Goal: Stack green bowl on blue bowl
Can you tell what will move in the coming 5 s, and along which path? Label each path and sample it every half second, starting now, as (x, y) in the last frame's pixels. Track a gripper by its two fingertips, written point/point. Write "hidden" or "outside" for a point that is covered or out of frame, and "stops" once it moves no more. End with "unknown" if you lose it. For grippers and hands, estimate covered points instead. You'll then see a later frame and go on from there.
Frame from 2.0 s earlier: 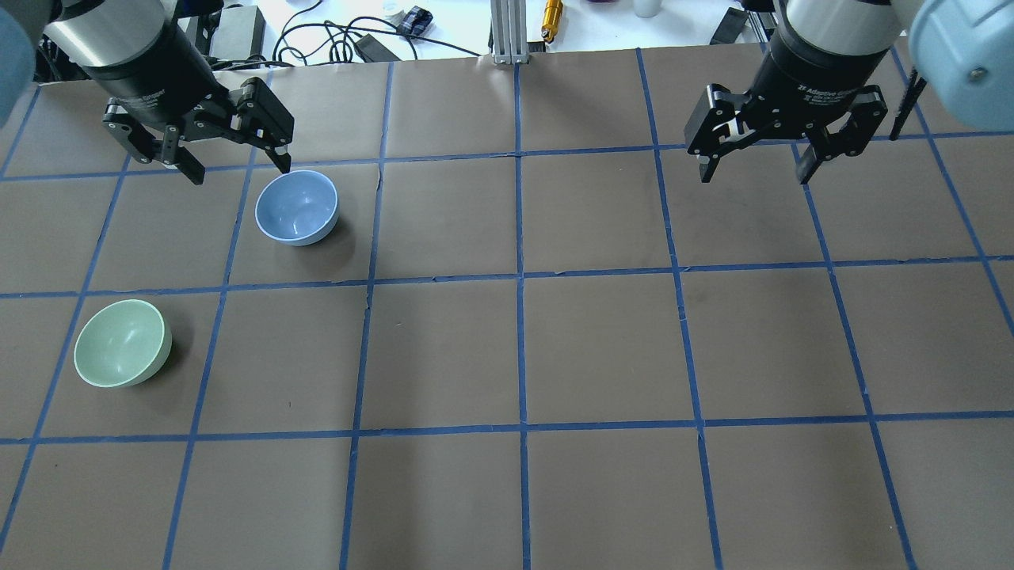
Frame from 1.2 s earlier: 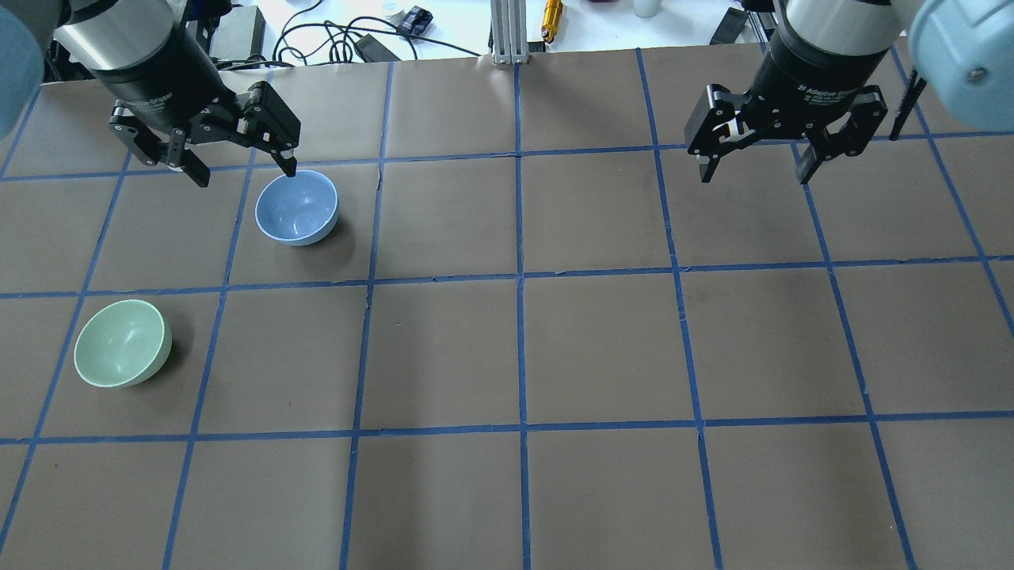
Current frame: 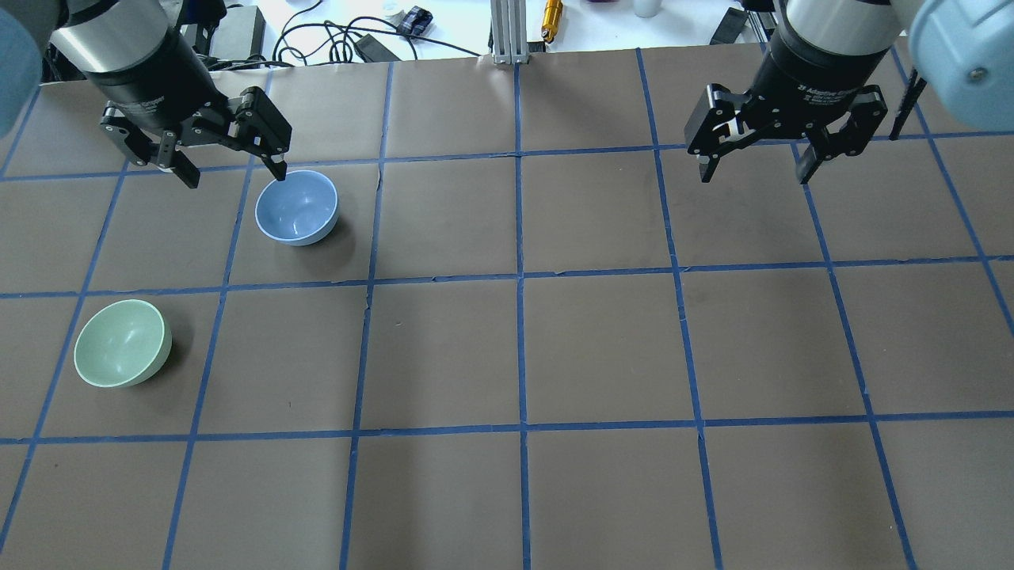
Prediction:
green bowl: (124, 344) (124, 344) (124, 344) (124, 344) (124, 344) (124, 344) (124, 344) (124, 344) (132, 316) (145, 273) (190, 218)
robot's left gripper: (198, 181)/(278, 175) (143, 195)/(215, 195) (87, 227)/(151, 229) (39, 267)/(96, 273) (37, 304)/(90, 310) (57, 330)/(106, 332) (68, 337)/(112, 339) (90, 345)/(102, 346) (84, 335)/(87, 335) (96, 286)/(99, 286) (153, 221)/(156, 221)

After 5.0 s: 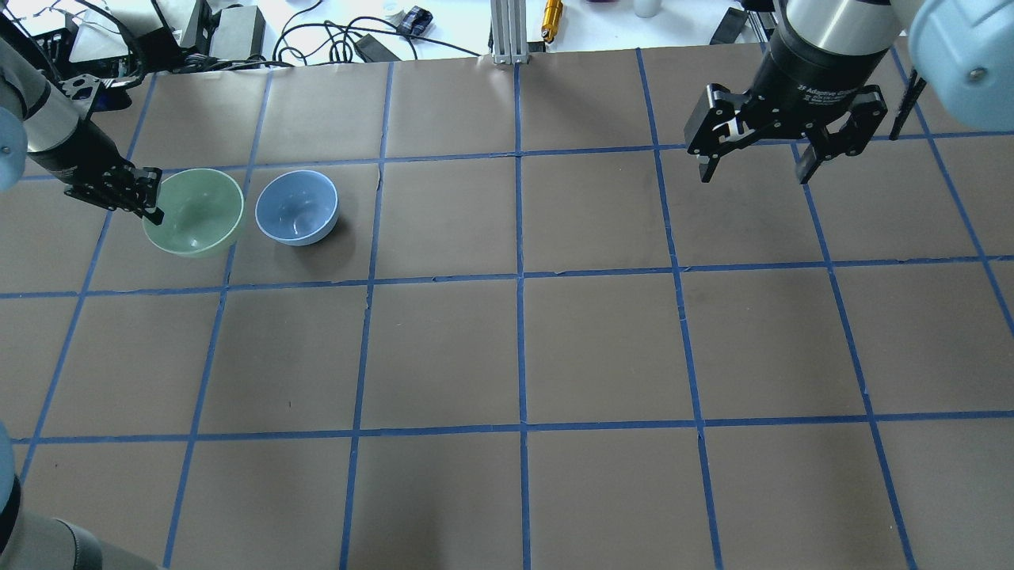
green bowl: (195, 212) (253, 186) (268, 179) (275, 183) (287, 196) stops
robot's left gripper: (158, 219)/(161, 219) (218, 194)/(221, 194) (234, 191)/(236, 190) (244, 196)/(247, 196) (250, 203)/(253, 202) (234, 202)/(268, 194) (255, 175)/(301, 169) (253, 154)/(316, 151) (234, 154)/(314, 149) (224, 160)/(307, 155) (225, 168)/(308, 164)

